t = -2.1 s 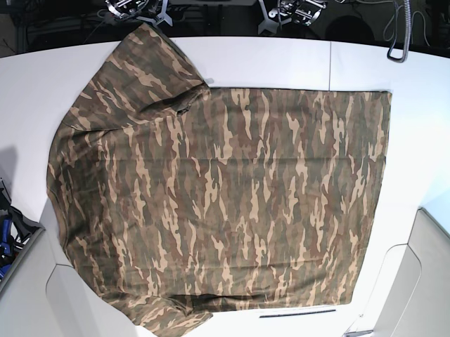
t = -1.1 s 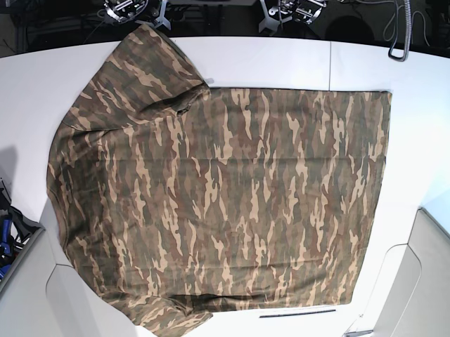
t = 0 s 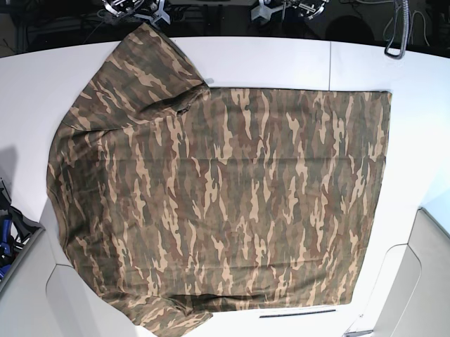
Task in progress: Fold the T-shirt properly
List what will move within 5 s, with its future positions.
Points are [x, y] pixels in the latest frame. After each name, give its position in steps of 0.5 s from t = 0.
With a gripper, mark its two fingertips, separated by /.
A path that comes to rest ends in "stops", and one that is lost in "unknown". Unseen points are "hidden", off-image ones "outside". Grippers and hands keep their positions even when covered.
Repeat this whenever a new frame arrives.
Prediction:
robot's left gripper: outside outside outside [338, 13]/[330, 9] [375, 55]/[355, 45] [378, 71]/[355, 61] [390, 84]/[366, 73] [414, 102]/[393, 97] [400, 100]/[382, 98] [373, 98]/[356, 95] [362, 100]/[361, 100]
robot's right gripper: outside outside outside [162, 7]/[152, 18] [110, 50]/[97, 57] [93, 61]/[73, 64] [122, 62]/[104, 63] [133, 62]/[115, 63] [133, 61]/[115, 63] [133, 61]/[115, 63] [126, 66]/[126, 66]

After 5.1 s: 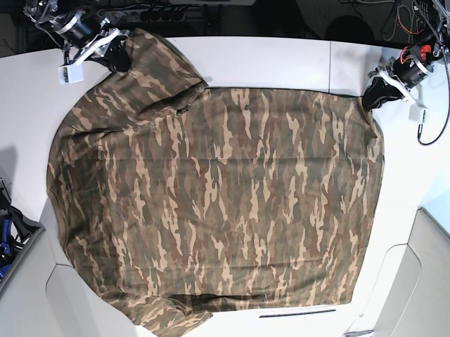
camouflage T-shirt: [210, 192] [210, 206] [211, 234] [212, 239] [212, 240] [212, 240] [212, 240] [212, 240] [212, 232] [213, 210] [215, 176]
robot's left gripper: [362, 103]/[361, 103] [385, 150]/[384, 150] [388, 193]/[386, 192] [375, 211]/[374, 211] [383, 197]/[368, 197] [397, 180]/[379, 184] [388, 180]/[372, 187] [364, 188]/[358, 190] [367, 196]/[366, 197] [380, 157]/[379, 157] [392, 121]/[391, 121]
robot's right gripper: [124, 69]/[123, 69] [97, 136]/[96, 136] [87, 210]/[87, 210] [93, 236]/[92, 235] [94, 208]/[78, 201] [54, 172]/[41, 163] [66, 180]/[53, 168] [75, 186]/[70, 182] [68, 187]/[67, 187] [64, 147]/[64, 147] [65, 119]/[65, 119]

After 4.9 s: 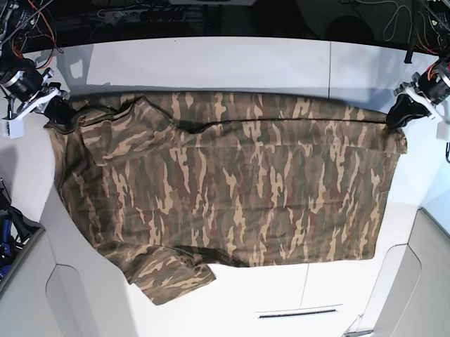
camouflage T-shirt: [215, 180] [216, 161] [214, 155] [214, 155] [214, 155] [214, 154] [214, 154] [214, 154] [214, 154] [213, 153] [212, 147]
robot's left gripper: [392, 128]/[390, 127] [384, 95]/[383, 95] [381, 91]/[375, 89] [423, 105]/[414, 105] [436, 153]/[426, 152] [401, 201]/[383, 200] [392, 200]/[377, 205] [379, 201]/[365, 208] [370, 206]/[359, 211] [363, 218]/[362, 218] [368, 220]/[367, 220]
robot's right gripper: [65, 123]/[65, 123] [59, 95]/[58, 95] [57, 91]/[52, 90] [13, 125]/outside [10, 188]/outside [47, 216]/[36, 209] [56, 203]/[45, 196] [75, 210]/[64, 202] [88, 214]/[79, 209] [85, 207]/[84, 207] [69, 207]/[68, 206]

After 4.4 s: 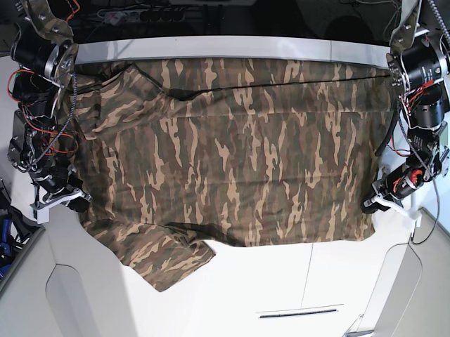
camouflage T-shirt: [214, 154] [212, 148] [211, 142] [209, 135] [208, 131] [208, 131] [208, 131] [208, 131] [210, 128] [212, 120] [212, 113]
robot's left gripper: [365, 214]/[364, 214] [362, 221]/[361, 222] [375, 209]/[374, 209] [375, 168]/[374, 167] [393, 178]/[377, 174] [401, 187]/[381, 185] [384, 187]/[366, 188] [377, 179]/[361, 180] [367, 179]/[366, 179] [376, 178]/[375, 178] [386, 158]/[385, 158]
robot's right gripper: [85, 208]/[84, 208] [76, 206]/[75, 206] [64, 198]/[63, 197] [66, 158]/[65, 158] [53, 171]/[39, 167] [50, 205]/[37, 199] [94, 207]/[81, 201] [130, 212]/[117, 206] [135, 203]/[135, 203] [121, 189]/[120, 189] [100, 149]/[99, 150]

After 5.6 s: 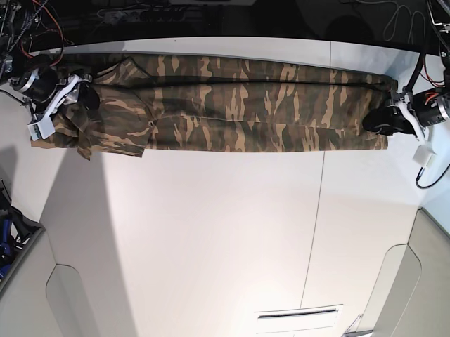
camouflage T-shirt: [207, 105] [207, 105] [207, 105] [207, 105] [207, 105] [209, 107] [216, 111] [222, 115] [213, 116] [187, 111] [186, 112]
robot's left gripper: [377, 132]/[365, 126] [390, 138]/[375, 133] [386, 126]/[366, 120] [392, 127]/[369, 120] [390, 119]/[368, 115] [368, 112]/[360, 111] [368, 124]/[366, 124] [398, 152]/[396, 151] [360, 159]/[357, 157] [257, 126]/[251, 119] [222, 117]/[207, 94]
robot's right gripper: [94, 108]/[77, 111] [53, 128]/[36, 128] [57, 128]/[56, 128] [67, 105]/[67, 105] [69, 106]/[68, 106] [69, 108]/[69, 108] [68, 111]/[60, 108] [59, 121]/[48, 118] [58, 121]/[47, 118] [60, 121]/[44, 116] [66, 110]/[50, 103]

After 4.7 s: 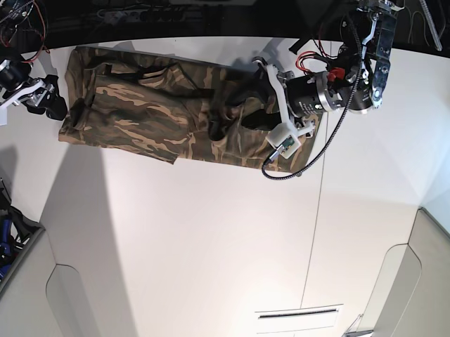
camouflage T-shirt: [186, 112] [186, 112] [186, 112] [186, 112] [186, 112] [187, 112] [176, 114] [136, 120] [113, 140] [129, 140] [155, 133]
robot's left gripper: [241, 122]/[225, 100] [223, 116]/[208, 93] [224, 113]/[209, 90] [237, 127]/[221, 105] [241, 131]/[225, 109] [240, 131]/[224, 109] [271, 155]/[254, 137] [319, 139]/[301, 127] [266, 99]/[250, 86] [244, 105]/[227, 94] [244, 106]/[227, 96]
robot's right gripper: [60, 117]/[42, 112] [82, 109]/[67, 102] [96, 107]/[82, 101] [88, 102]/[73, 98] [90, 101]/[76, 97] [104, 108]/[90, 104] [96, 110]/[95, 109] [33, 131]/[32, 131] [21, 182]/[20, 182] [117, 168]/[116, 169] [209, 127]/[194, 140]

